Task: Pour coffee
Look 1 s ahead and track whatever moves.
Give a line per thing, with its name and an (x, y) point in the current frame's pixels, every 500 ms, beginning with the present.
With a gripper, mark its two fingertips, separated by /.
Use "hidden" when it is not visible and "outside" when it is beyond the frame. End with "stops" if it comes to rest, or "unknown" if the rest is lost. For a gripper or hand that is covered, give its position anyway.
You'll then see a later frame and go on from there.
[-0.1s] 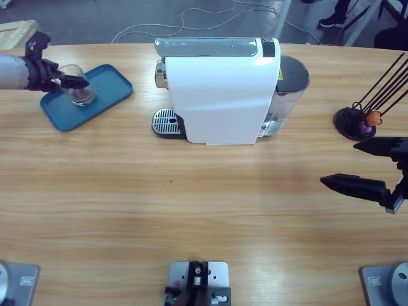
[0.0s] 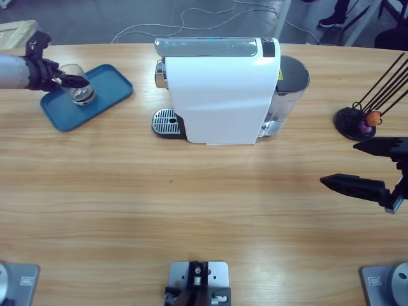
left gripper: (90, 83)/(68, 70) (57, 58)/(24, 47) (40, 126)/(12, 106)
right gripper: (319, 179)/(353, 146) (319, 179)/(353, 146) (351, 177)/(387, 141)

